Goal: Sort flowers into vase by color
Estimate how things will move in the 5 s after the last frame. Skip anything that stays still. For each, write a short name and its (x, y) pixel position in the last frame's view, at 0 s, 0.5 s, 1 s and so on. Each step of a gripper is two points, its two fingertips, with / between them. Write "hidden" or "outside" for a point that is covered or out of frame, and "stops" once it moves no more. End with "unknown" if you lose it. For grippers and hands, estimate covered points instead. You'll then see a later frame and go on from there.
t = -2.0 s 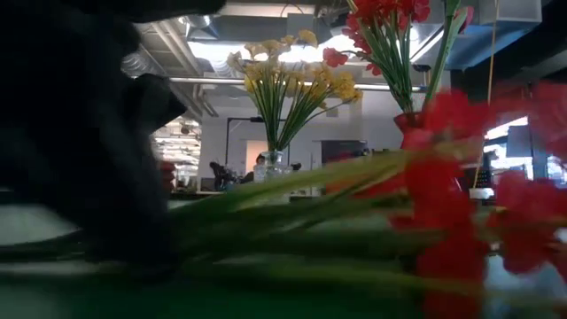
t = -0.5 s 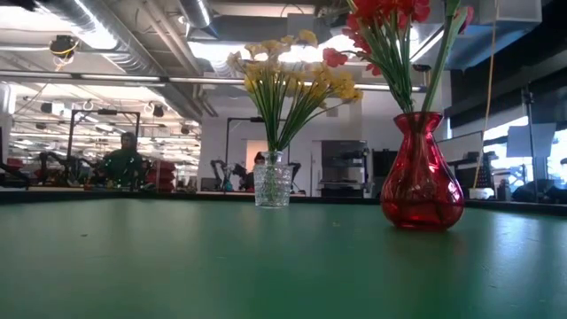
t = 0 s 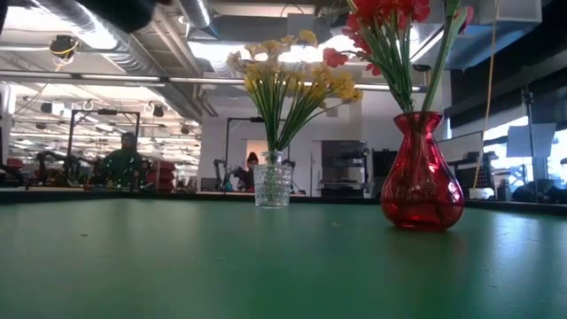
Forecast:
red flower bunch: hidden hidden hidden hidden (411, 36) (426, 58) (445, 60) (461, 62) stops
robot's left gripper: outside outside outside outside outside outside (445, 25)/(451, 14) (447, 21)/outside (446, 24)/outside (422, 12)/outside outside

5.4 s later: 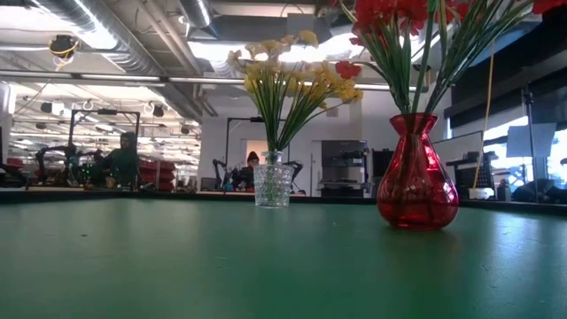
robot's left gripper: outside outside outside outside outside outside outside (173, 14)/(173, 14) (168, 29)/(168, 29) (169, 39)/(169, 39) (159, 63)/(159, 63)
robot's right gripper: outside outside outside outside outside outside outside (496, 45)/(496, 45) (483, 63)/(483, 63) (454, 86)/(454, 86) (452, 88)/(452, 88)

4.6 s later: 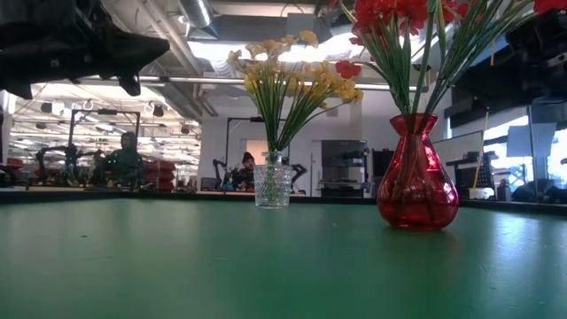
robot's left gripper: (168, 41)/(168, 41) (157, 68)/(157, 68) (150, 84)/(150, 84) stops

